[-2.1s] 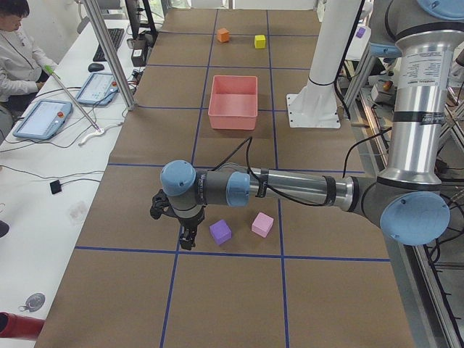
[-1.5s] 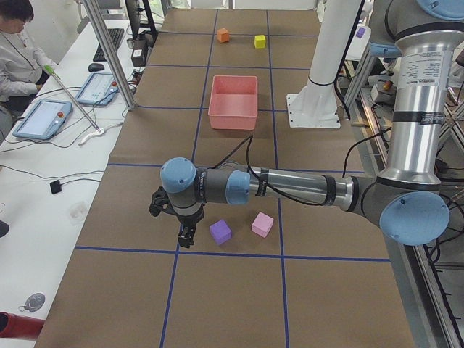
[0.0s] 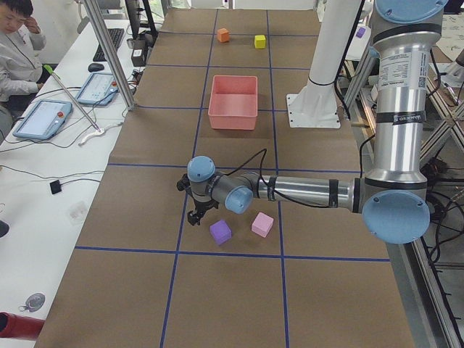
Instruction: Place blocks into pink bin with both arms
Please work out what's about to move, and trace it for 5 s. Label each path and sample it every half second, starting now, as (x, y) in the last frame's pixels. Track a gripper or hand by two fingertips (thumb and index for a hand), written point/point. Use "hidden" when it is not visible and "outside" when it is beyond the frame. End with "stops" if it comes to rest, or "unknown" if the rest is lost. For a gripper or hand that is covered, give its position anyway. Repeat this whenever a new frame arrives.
purple block: (220, 232) (221, 232) (221, 231) (215, 215) (209, 200) (204, 150) (215, 129) (225, 120) (235, 112) hidden hidden
seated person's hand: (27, 26)/(25, 20) (43, 45)/(44, 41) (56, 61)/(61, 59) (55, 64)/(59, 62) (53, 67)/(57, 64) (53, 67)/(57, 65) (53, 67)/(57, 65) (53, 67)/(57, 65) (53, 67)/(57, 65) (44, 56)/(46, 52) (34, 44)/(35, 39)
robot's left gripper: (199, 223)/(215, 209) (209, 228)/(227, 216) (214, 238)/(232, 226) (215, 236)/(227, 228) (206, 208)/(217, 199) (206, 154)/(213, 143) (222, 113)/(225, 102) (232, 97)/(235, 87) (224, 102)/(231, 88) (204, 138)/(218, 127) (195, 157)/(213, 146)
robot's right gripper: (226, 3)/outside (226, 3)/outside (226, 3)/outside (226, 4)/outside (224, 6)/(224, 1) (221, 10)/(221, 5) (220, 18)/(219, 11) (219, 22)/(217, 16) (220, 24)/(217, 18) (221, 28)/(216, 22) (223, 33)/(218, 27)

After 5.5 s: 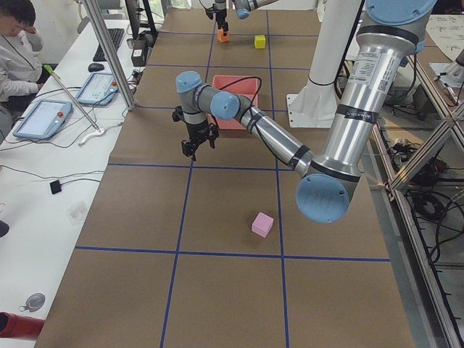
orange block: (223, 35) (220, 36) (218, 38) (220, 46) (224, 63) (229, 82) (231, 94) stops
robot's left gripper: (195, 160)/(212, 149) (195, 161)/(212, 149) (192, 171)/(206, 157) (181, 188)/(195, 172) (181, 191)/(194, 174) (176, 198)/(190, 181) (181, 204)/(194, 186) (201, 223)/(215, 205) (229, 228)/(241, 209) (247, 228)/(258, 210) (253, 231)/(263, 212)
robot's right gripper: (225, 36)/(220, 30) (224, 38)/(221, 33) (218, 39)/(216, 35) (219, 46)/(219, 42) (224, 58)/(226, 54) (231, 75)/(234, 70) (233, 79)/(237, 71) (223, 67)/(226, 59) (217, 54)/(218, 46) (216, 49)/(216, 42) (216, 49)/(216, 41)

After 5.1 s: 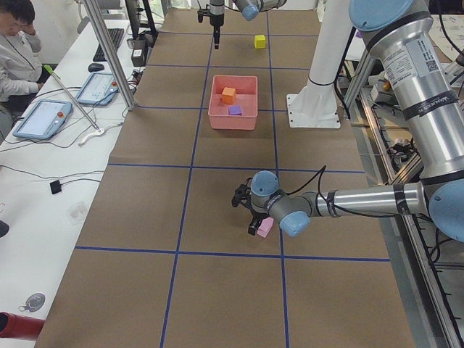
pink block: (262, 225) (262, 225) (261, 222) (248, 186) (233, 145) (231, 126) (234, 114) (237, 103) stops
robot's left gripper: (254, 231)/(264, 213) (259, 232)/(268, 213) (259, 227)/(265, 214) (250, 205)/(256, 194) (230, 153)/(235, 142) (229, 111)/(231, 101) (239, 94)/(240, 84) (241, 91)/(242, 77) (227, 122)/(234, 108) (210, 154)/(222, 140) (209, 158)/(221, 143)
robot's right gripper: (216, 49)/(216, 41) (217, 50)/(217, 41) (217, 50)/(217, 41) (216, 48)/(215, 40) (215, 43)/(214, 35) (220, 28)/(217, 21) (232, 24)/(229, 17) (241, 24)/(237, 18) (247, 27)/(244, 21) (252, 34)/(250, 29) (255, 38)/(254, 32)

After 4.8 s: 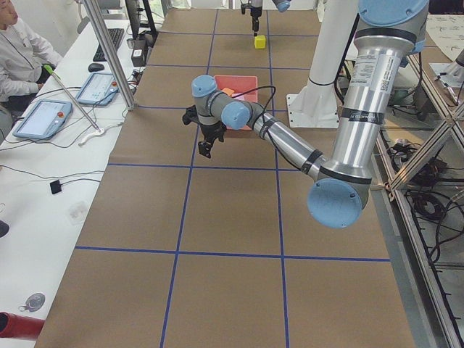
yellow block: (260, 41) (260, 41) (260, 41) (257, 43) (247, 46) (233, 46) (222, 48) (233, 66) (241, 82) (244, 91) (244, 91)
seated person's hand: outside outside outside (14, 21)/(15, 11) (15, 20)/(16, 11) (16, 21)/(18, 11) (18, 21)/(19, 12) (18, 21)/(20, 12) (19, 21)/(20, 12) (23, 30)/(25, 23) (31, 52)/(35, 47)
robot's left gripper: (209, 157)/(221, 143) (209, 159)/(221, 144) (209, 159)/(221, 145) (209, 161)/(221, 146) (209, 162)/(221, 147) (197, 176)/(209, 160) (175, 242)/(185, 218) (171, 263)/(180, 236) (171, 264)/(180, 237) (172, 265)/(181, 237) (180, 269)/(187, 241)
robot's right gripper: (255, 37)/(253, 31) (257, 42)/(255, 35) (259, 45)/(257, 39) (257, 48)/(256, 44) (242, 51)/(241, 47) (224, 49)/(224, 44) (219, 52)/(220, 48) (226, 70)/(228, 64) (242, 82)/(244, 73) (239, 75)/(241, 65) (218, 47)/(218, 38)

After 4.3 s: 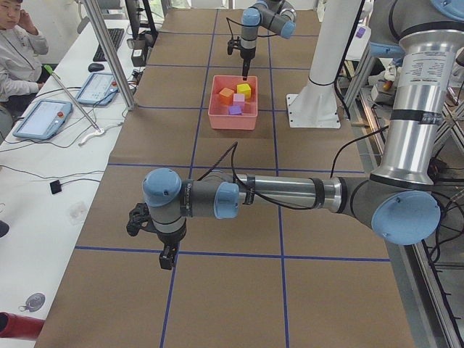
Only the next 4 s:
seated person's hand: (19, 20)/(20, 12) (28, 43)/(31, 36) (36, 65)/(41, 61) (42, 80)/(48, 78) outside outside outside outside outside
robot's left gripper: (172, 264)/(181, 237) (175, 266)/(183, 239) (185, 265)/(190, 237) (182, 255)/(188, 228) (182, 253)/(189, 226) stops
robot's right gripper: (244, 80)/(246, 70) (227, 61)/(228, 51) (211, 33)/(210, 25) (209, 15)/(207, 8) (219, 6)/outside (228, 8)/(227, 2) stops

